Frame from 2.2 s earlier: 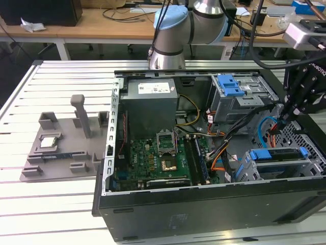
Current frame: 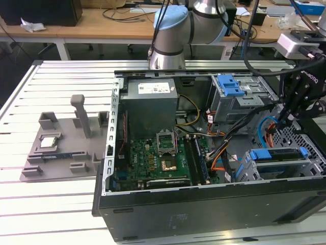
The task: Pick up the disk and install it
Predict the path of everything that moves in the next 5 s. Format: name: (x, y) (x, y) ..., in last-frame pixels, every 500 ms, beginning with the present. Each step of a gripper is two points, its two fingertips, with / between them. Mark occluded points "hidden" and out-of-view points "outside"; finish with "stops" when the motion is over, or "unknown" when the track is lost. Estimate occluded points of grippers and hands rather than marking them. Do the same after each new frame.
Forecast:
black SATA power plug with colored wires: (275, 130) (275, 131) (276, 132) (276, 133) (276, 134) (277, 135) (279, 137) (280, 139) (280, 141) (281, 143) (283, 145)
gripper: (289, 116)/(291, 118) (290, 118)/(292, 121) (291, 120)/(293, 122) (292, 122)/(293, 124) (293, 124)/(295, 126) (294, 126)/(296, 128) (295, 128)/(297, 130) (296, 129)/(298, 131) (297, 131)/(299, 133) (298, 132)/(300, 135) (299, 135)/(301, 137)

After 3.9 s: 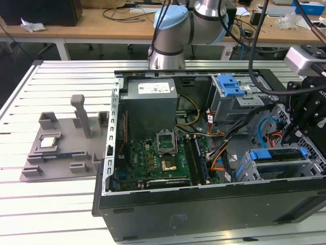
black SATA power plug with colored wires: (280, 140) (281, 142) (282, 144) (284, 146) (285, 148) (285, 148) stops
gripper: (297, 131)/(299, 133) (298, 132)/(300, 135) (299, 134)/(301, 137) (300, 136)/(302, 139) (301, 138)/(303, 141) stops

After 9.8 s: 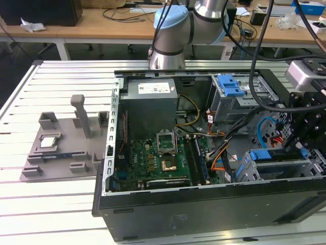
gripper: (297, 141)/(299, 144) (296, 140)/(300, 145) (301, 131)/(305, 136) (305, 128)/(305, 129) (307, 125)/(307, 125) (308, 124)/(308, 124) (308, 124)/(308, 124) (308, 124)/(308, 124) (305, 120)/(311, 128) (305, 120)/(311, 128) (301, 117)/(307, 125)

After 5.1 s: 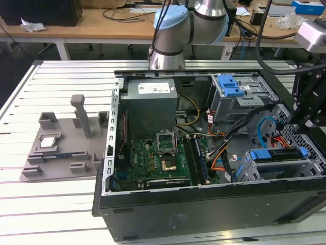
black SATA data plug with blue cable: (280, 125) (280, 125) (279, 125) (278, 124) (277, 124) (277, 125) (277, 125) (277, 125) (277, 126) (277, 129) (277, 134)
gripper: (300, 117)/(306, 124) (293, 114)/(299, 121) (289, 114)/(294, 121) (284, 116)/(290, 123) (284, 116)/(290, 123) (286, 118)/(288, 120) (286, 118)/(288, 120) (286, 118)/(287, 121) (286, 119)/(288, 121) (287, 121)/(289, 124) (287, 125)/(288, 127)

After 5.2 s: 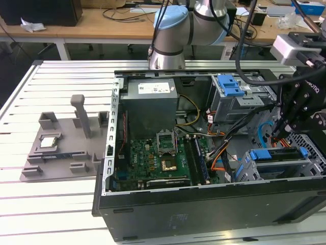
black SATA data plug with blue cable: (277, 136) (277, 141) (278, 145) (277, 147) (276, 149) (273, 150) (275, 149) (277, 149) (279, 149) stops
gripper: (287, 126)/(289, 129) (288, 133)/(290, 136) (288, 136)/(290, 138) (288, 138)/(289, 140) (288, 139)/(289, 142) (285, 140)/(286, 143) (285, 139)/(286, 142) (288, 139)/(290, 141) stops

